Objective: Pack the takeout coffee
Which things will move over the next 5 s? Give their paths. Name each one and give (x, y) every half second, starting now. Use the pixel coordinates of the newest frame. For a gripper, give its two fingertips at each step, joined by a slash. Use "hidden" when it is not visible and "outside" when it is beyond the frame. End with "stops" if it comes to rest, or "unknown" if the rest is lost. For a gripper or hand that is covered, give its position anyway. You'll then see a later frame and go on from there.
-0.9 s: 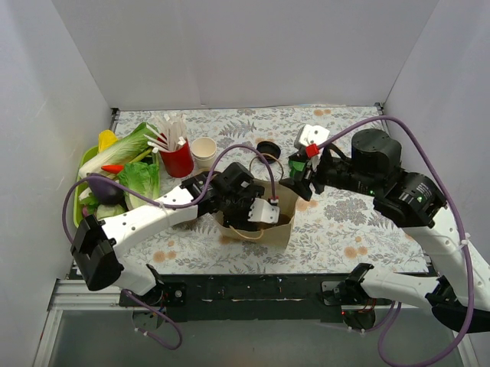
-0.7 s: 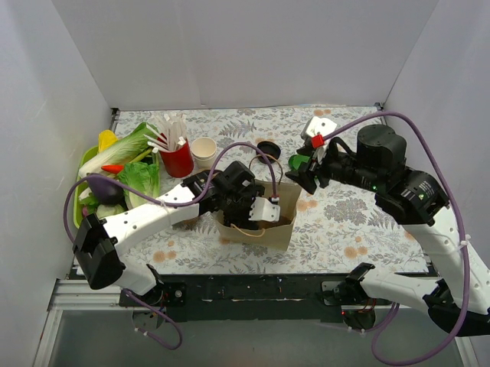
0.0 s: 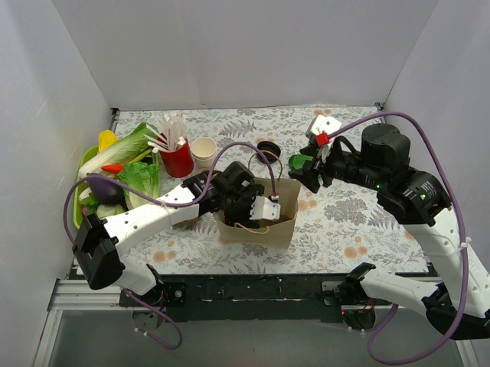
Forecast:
brown paper bag: (257, 216) (259, 213) (260, 212) (256, 215) (254, 216) (253, 219) (251, 221) stops
robot's left gripper: (249, 205)/(245, 229) (249, 206)/(246, 229) (248, 205)/(246, 228) (244, 207)/(242, 230) (242, 207)/(240, 234) (241, 208)/(238, 237) (244, 206)/(241, 237) (252, 199)/(251, 231) (266, 160)/(272, 197) (253, 112)/(272, 147) (180, 89)/(210, 101)
robot's right gripper: (288, 171)/(300, 151) (287, 174)/(298, 154) (287, 174)/(297, 154) (290, 168)/(301, 147) (290, 168)/(301, 147) (291, 167)/(302, 146) (291, 166)/(303, 145) (292, 164)/(306, 141) (301, 173)/(318, 151) (305, 166)/(323, 147) (304, 159)/(323, 142)

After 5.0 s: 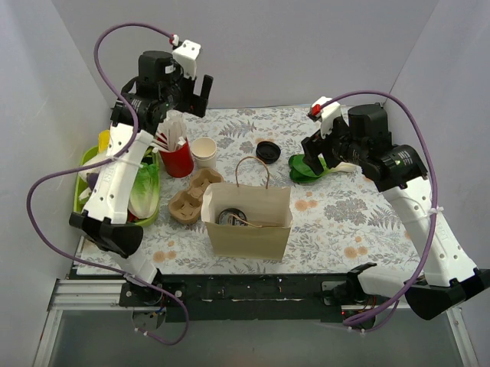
white wrapped straw: (174, 141) (174, 141) (174, 141) (174, 141) (174, 139) (162, 125) (163, 115) (209, 159) (238, 206) (253, 208) (246, 216)
robot's left gripper: (177, 90)/(206, 101) (168, 137)/(190, 142) (174, 139)/(190, 144) (174, 142)/(182, 145) (176, 142)/(177, 142) (159, 123)/(160, 124) (145, 112)/(147, 114) (174, 170)/(175, 172) (205, 193)/(205, 194) (246, 174)/(247, 194) (204, 107)/(228, 133)
robot's right gripper: (303, 159)/(322, 142) (304, 162)/(322, 147) (304, 163)/(323, 147) (306, 164)/(325, 149) (306, 163)/(324, 148) (305, 163)/(323, 148) (301, 153)/(319, 139) (306, 153)/(325, 137) (308, 156)/(326, 140) (313, 157)/(333, 140) (316, 142)/(342, 128)

